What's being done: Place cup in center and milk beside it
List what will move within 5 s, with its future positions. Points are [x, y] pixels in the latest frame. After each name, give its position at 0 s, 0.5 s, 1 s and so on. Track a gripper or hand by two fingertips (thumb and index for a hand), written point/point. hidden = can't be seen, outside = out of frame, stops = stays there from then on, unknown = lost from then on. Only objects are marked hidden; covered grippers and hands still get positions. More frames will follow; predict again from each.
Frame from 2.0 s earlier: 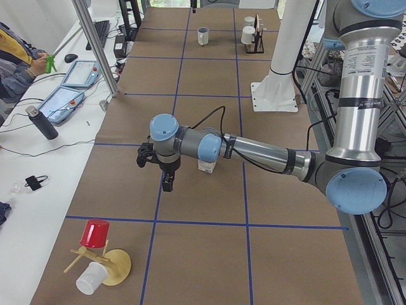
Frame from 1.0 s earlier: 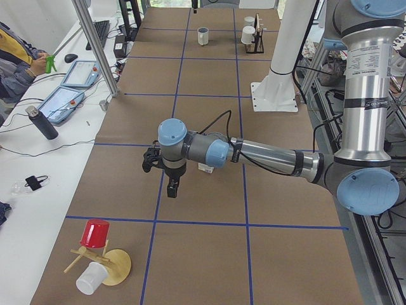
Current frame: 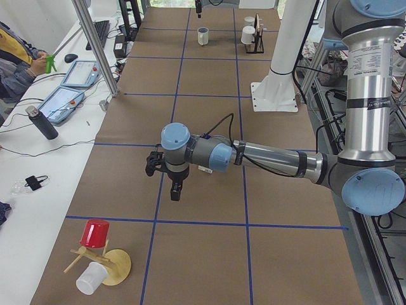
white cup: [203, 36] [203, 36] [203, 36] [203, 36] [202, 36] [198, 41] [192, 50] [190, 62] [187, 74] [186, 83] [185, 85]
hand on the left: [46, 58]/[51, 62] [46, 58]/[51, 62] [46, 58]/[51, 62] [51, 59]/[57, 63] [64, 56]/[70, 59] [71, 53]/[78, 57] stops
robot's right gripper: [199, 17]/[197, 13] [202, 25]/[200, 20] [203, 29]/[202, 24] [203, 33]/[201, 28] [202, 33]/[202, 31] [198, 31]/[198, 31] [189, 46]/[189, 46] [183, 66]/[183, 66] [182, 74]/[181, 73] [182, 77]/[182, 77] [180, 80]/[180, 80]

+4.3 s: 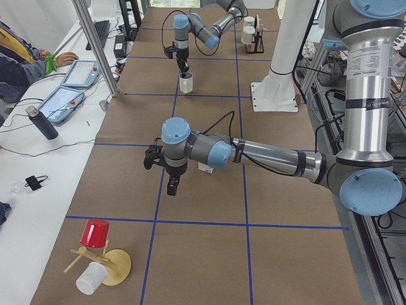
hand on the right: [46, 55]/[51, 55] [46, 55]/[51, 54] [46, 55]/[51, 54] [46, 55]/[51, 54] [32, 41]/[34, 37] [17, 26]/[15, 19] [25, 27]/[24, 21] [44, 36]/[47, 32] [61, 44]/[67, 41] stops
robot's left gripper: [173, 193]/[179, 174] [174, 192]/[179, 172] [173, 191]/[179, 171] [174, 189]/[179, 170] [176, 176]/[179, 157] [189, 149]/[194, 132] [196, 145]/[203, 130] stops
robot's right gripper: [183, 77]/[182, 76] [181, 80]/[180, 79] [180, 81]/[180, 80] [181, 83]/[179, 79] [174, 70]/[169, 63] [176, 55]/[172, 49] [182, 46]/[179, 40] stops

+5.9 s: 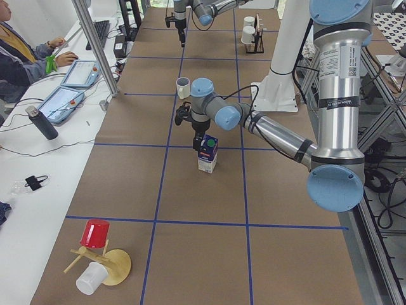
blue and white milk carton: [207, 154] [207, 154] [207, 154] [207, 154] [206, 146] [201, 124] [195, 105] [188, 95] [182, 92] [176, 89] [173, 92]
hand on the right: [61, 44]/[67, 41] [62, 44]/[67, 42] [61, 44]/[66, 42] [68, 35]/[73, 33] [80, 24]/[87, 21] [85, 24]/[95, 21] stops
robot's left gripper: [197, 150]/[202, 135] [201, 152]/[205, 137] [202, 153]/[206, 138] [202, 155]/[206, 140] [203, 150]/[206, 138] [200, 125]/[201, 115] [193, 98]/[193, 89] [183, 86]/[183, 78] [175, 84]/[175, 76] [173, 85]/[173, 77] [171, 87]/[171, 79]
robot's right gripper: [183, 47]/[181, 41] [182, 45]/[181, 39] [182, 44]/[180, 37] [182, 42]/[180, 36] [181, 40]/[180, 34] [182, 26]/[181, 20] [191, 14]/[189, 9] [195, 13]/[193, 7] stops

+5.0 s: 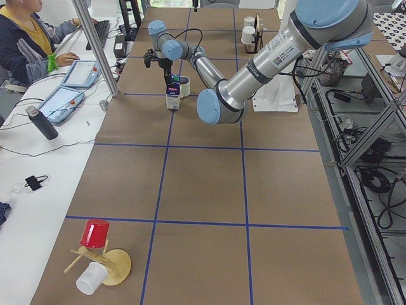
robot's left gripper: [171, 87]/[171, 79] [169, 85]/[170, 74] [168, 86]/[169, 74] [171, 109]/[173, 95] [170, 145]/[175, 129] [171, 171]/[178, 153] [175, 179]/[181, 160] [175, 184]/[182, 165] stops

